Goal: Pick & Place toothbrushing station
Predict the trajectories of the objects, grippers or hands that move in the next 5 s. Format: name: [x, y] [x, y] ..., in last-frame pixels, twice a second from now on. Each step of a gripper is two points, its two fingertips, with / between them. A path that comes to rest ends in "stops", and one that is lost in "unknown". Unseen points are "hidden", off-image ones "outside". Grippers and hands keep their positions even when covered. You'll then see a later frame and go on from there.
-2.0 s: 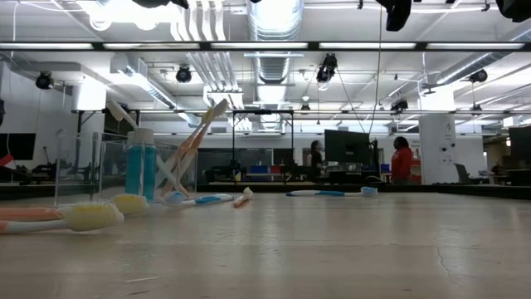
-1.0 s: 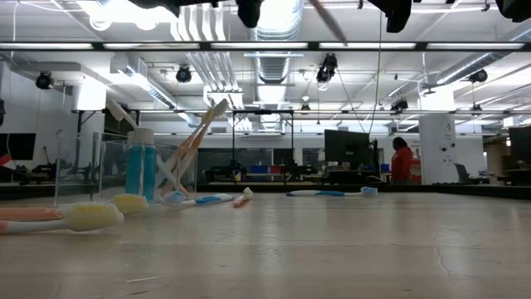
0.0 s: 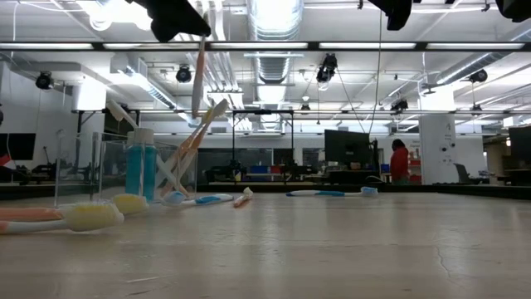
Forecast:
orange and white toothbrush: [200, 66] [180, 110] [180, 138] [178, 143] [181, 146] stops
robot's left gripper: [207, 32]/[207, 30] [192, 70]/[192, 69] [190, 95]/[190, 94] [188, 101]/[188, 100] [187, 104]/[190, 98] [207, 47]/[209, 37] [215, 27]/[221, 14] [214, 11]/outside [209, 25]/[215, 16] [218, 37]/[225, 20] [218, 67]/[232, 51]
robot's right gripper: outside outside outside outside outside outside outside [342, 3]/[346, 24] [341, 35]/[346, 57] [325, 31]/[331, 48] [321, 14]/[328, 26]

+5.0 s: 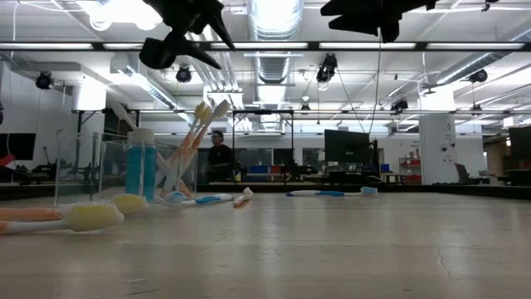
orange and white toothbrush: [243, 198] [243, 198] [243, 198] [243, 198] [243, 198] [243, 198] [243, 198] [238, 196] [217, 191] [224, 187] [239, 151]
robot's left gripper: [218, 67]/[232, 51] [224, 66]/[238, 57] [221, 112]/[236, 106] [232, 146]/[249, 141] [234, 170]/[251, 166] [237, 182]/[254, 179] [235, 192]/[252, 188] [234, 193]/[245, 191] [237, 192]/[241, 192] [245, 187]/[248, 186] [268, 159]/[271, 158]
robot's right gripper: [321, 14]/[328, 26] [321, 14]/[328, 27] [322, 19]/[329, 32] [322, 21]/[330, 34] [322, 21]/[330, 34] [322, 21]/[330, 34] [322, 22]/[330, 35] [322, 23]/[330, 35] [323, 25]/[330, 37] stops

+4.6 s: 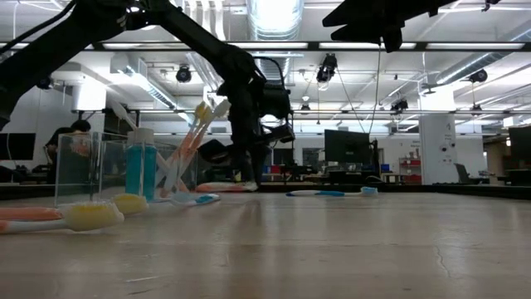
orange and white toothbrush: [227, 187] [243, 142] [240, 83] [223, 35] [214, 36] [184, 48] [185, 80] [180, 100] [177, 116] [183, 122] [183, 123]
robot's left gripper: [248, 184]/[251, 183] [272, 148]/[275, 147] [259, 55]/[261, 54] outside outside [185, 4]/[185, 4] [186, 33]/[186, 32] [184, 55]/[184, 55] [182, 67]/[182, 66] [180, 76]/[180, 74] [180, 76]/[180, 74]
robot's right gripper: [323, 25]/[330, 37] [324, 29]/[333, 39] [327, 39]/[335, 48] [327, 42]/[335, 50] [326, 48]/[335, 55] stops

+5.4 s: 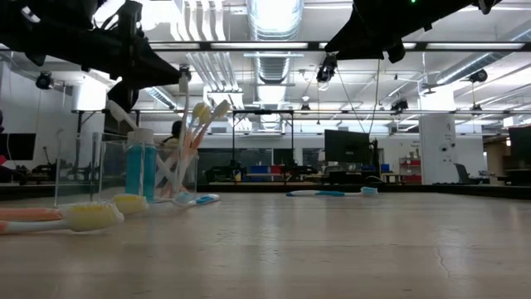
orange and white toothbrush: [183, 123] [158, 140] [153, 143] stops
robot's left gripper: [178, 77]/[179, 72] [179, 74]/[181, 59] outside outside outside [155, 24]/[153, 9] [126, 46]/[122, 29] [154, 66]/[150, 49] [157, 98]/[151, 86] [154, 140]/[148, 133] [148, 142]/[130, 135]

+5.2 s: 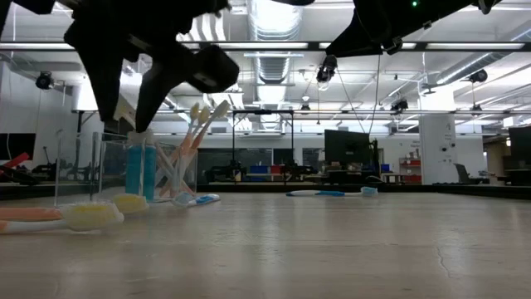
orange and white toothbrush: [61, 211] [61, 211] [61, 211] [58, 211] [55, 211] [41, 212] [36, 212] [34, 213] [32, 212] [30, 212] [27, 211]
clear plastic organizer: [126, 169] [126, 169] [126, 169] [126, 169] [125, 169] [118, 171] [114, 171] stops
blue mouthwash bottle: [141, 166] [141, 166] [141, 166] [140, 166] [139, 166] [127, 166] [120, 167] stops
robot's left gripper: [137, 129]/[108, 120] [179, 149]/[157, 145] [144, 202]/[119, 202] [152, 196]/[130, 197] [149, 188]/[130, 189] [124, 188]/[106, 189] [97, 182]/[78, 182] [97, 177]/[79, 179] [106, 178]/[92, 178] [99, 203]/[86, 207] [100, 207]/[88, 210]

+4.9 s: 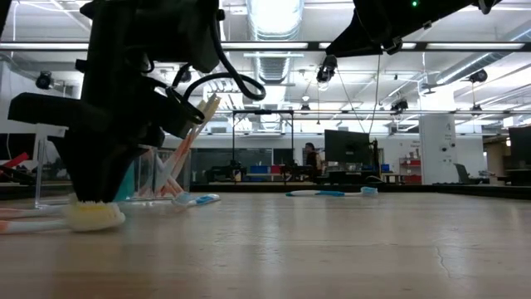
orange and white toothbrush: [28, 212] [21, 208] stops
robot's left gripper: [99, 206]/[87, 210] [100, 209]/[99, 210] [99, 204]/[98, 205] [116, 175]/[114, 176] [175, 96]/[173, 94] [143, 52]/[142, 39] [72, 54]/[76, 38] [99, 83]/[104, 77] [100, 121]/[103, 116] [99, 139]/[103, 135] [103, 146]/[107, 142]

